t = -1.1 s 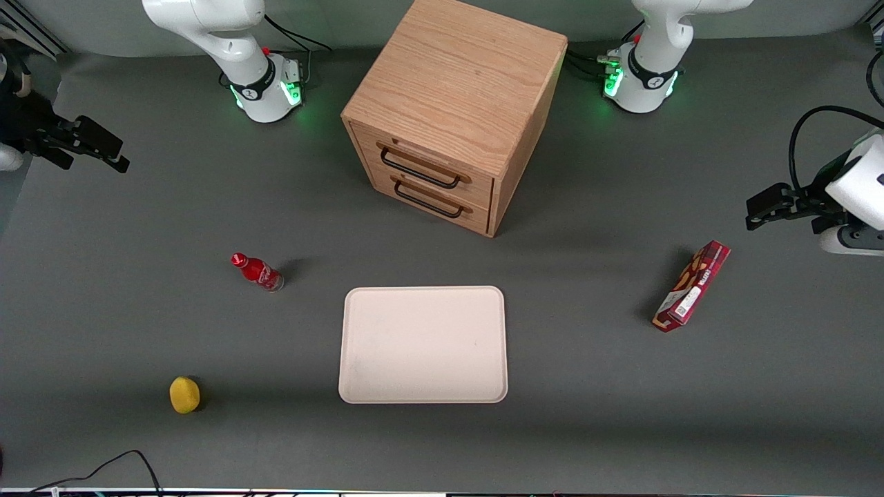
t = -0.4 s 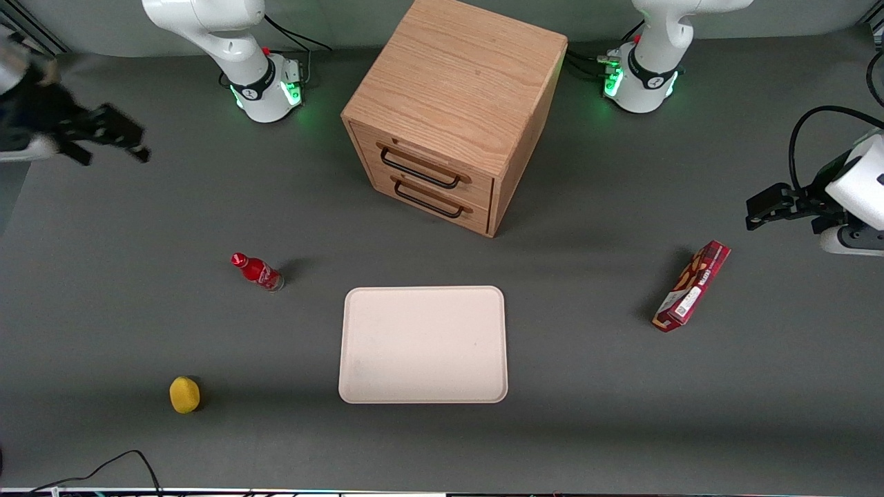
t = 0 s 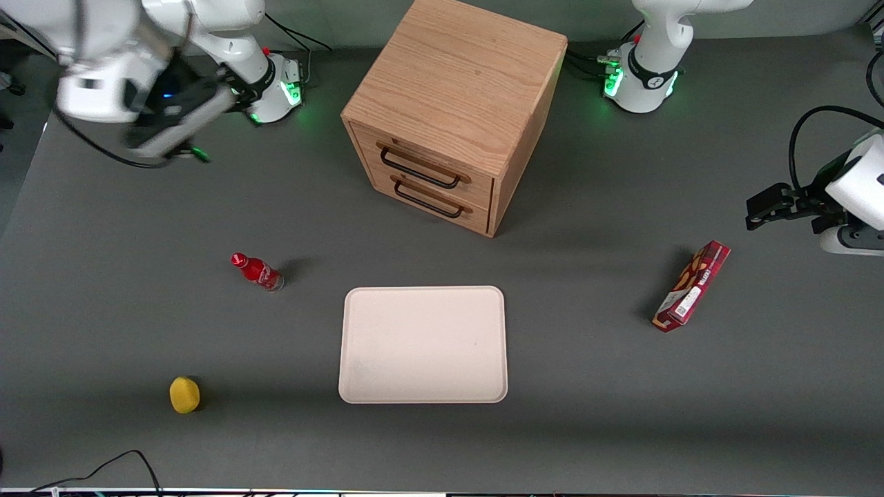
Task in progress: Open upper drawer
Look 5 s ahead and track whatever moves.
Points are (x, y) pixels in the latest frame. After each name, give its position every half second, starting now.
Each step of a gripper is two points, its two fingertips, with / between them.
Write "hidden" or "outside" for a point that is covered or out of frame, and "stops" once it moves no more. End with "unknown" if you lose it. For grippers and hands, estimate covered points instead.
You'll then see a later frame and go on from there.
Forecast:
upper wooden drawer with black handle: (445, 115) (445, 115) (445, 115) (445, 115) (445, 115) (445, 115) (441, 121) (430, 142) (418, 166) (407, 185) (401, 197)
gripper: (212, 158)/(259, 124) (344, 167)/(370, 123) (387, 195)/(410, 157) (398, 196)/(421, 160) (398, 198)/(422, 163) (395, 207)/(419, 172) (396, 208)/(420, 173) (383, 236)/(409, 202) (369, 263)/(396, 230) (351, 279)/(379, 246) (337, 293)/(364, 261)

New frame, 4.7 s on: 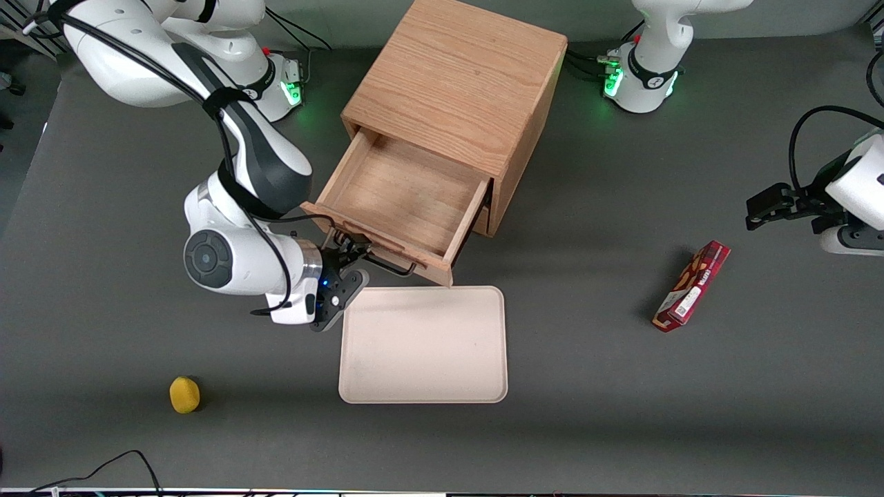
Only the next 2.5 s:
gripper: (343, 288)/(370, 255) (332, 297)/(359, 265) (318, 291)/(348, 256) (249, 229)/(299, 209) (112, 212)/(167, 221) (105, 194)/(154, 206)

